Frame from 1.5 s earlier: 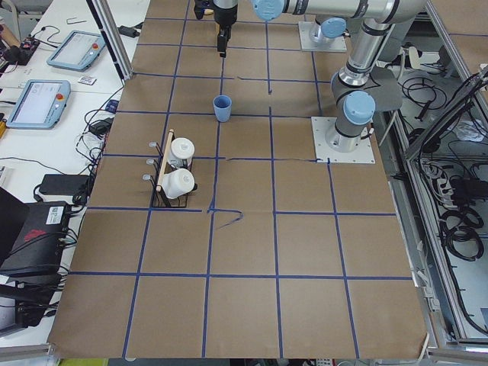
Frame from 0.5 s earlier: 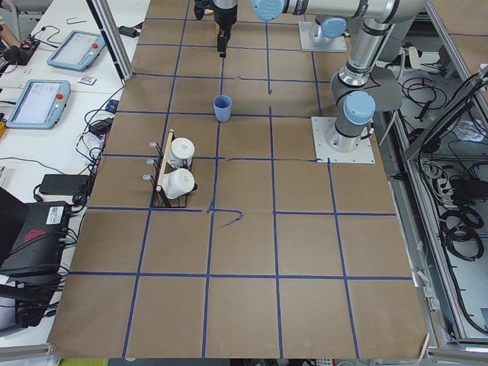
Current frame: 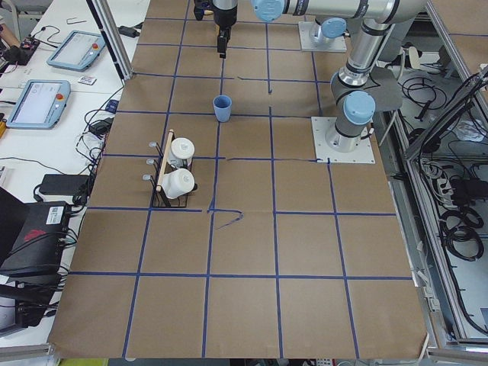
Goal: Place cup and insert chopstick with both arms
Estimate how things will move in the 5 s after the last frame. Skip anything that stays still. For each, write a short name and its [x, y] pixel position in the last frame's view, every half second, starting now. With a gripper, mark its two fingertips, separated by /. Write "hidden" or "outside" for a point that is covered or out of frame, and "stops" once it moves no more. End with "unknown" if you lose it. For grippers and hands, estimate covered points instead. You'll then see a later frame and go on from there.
light blue cup: [223, 108] [223, 108] [223, 108] [223, 108] [223, 108] [223, 108] [223, 108] [223, 108] [223, 108] [223, 108] [222, 97]
black gripper: [223, 58]/[222, 54] [223, 59]/[222, 55] [223, 61]/[222, 56] [223, 62]/[222, 57] [224, 63]/[222, 58] [224, 65]/[221, 61] [218, 77]/[216, 73] [212, 90]/[210, 86] [213, 97]/[211, 93] [217, 102]/[215, 99] [219, 91]/[217, 88]

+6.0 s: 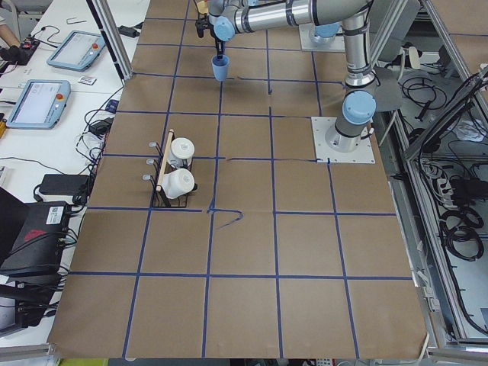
light blue cup: [220, 68] [227, 67] stops
pink chopstick: hidden hidden hidden hidden hidden hidden [223, 30] [226, 37] [226, 45] [222, 53] [222, 54]
black gripper: [220, 59]/[219, 57] [227, 59]/[226, 57] [224, 55]/[223, 52] [216, 48]/[214, 44] [221, 37]/[220, 33] [227, 38]/[227, 34] [230, 43]/[230, 40] [228, 46]/[228, 43] [227, 48]/[227, 44] stops

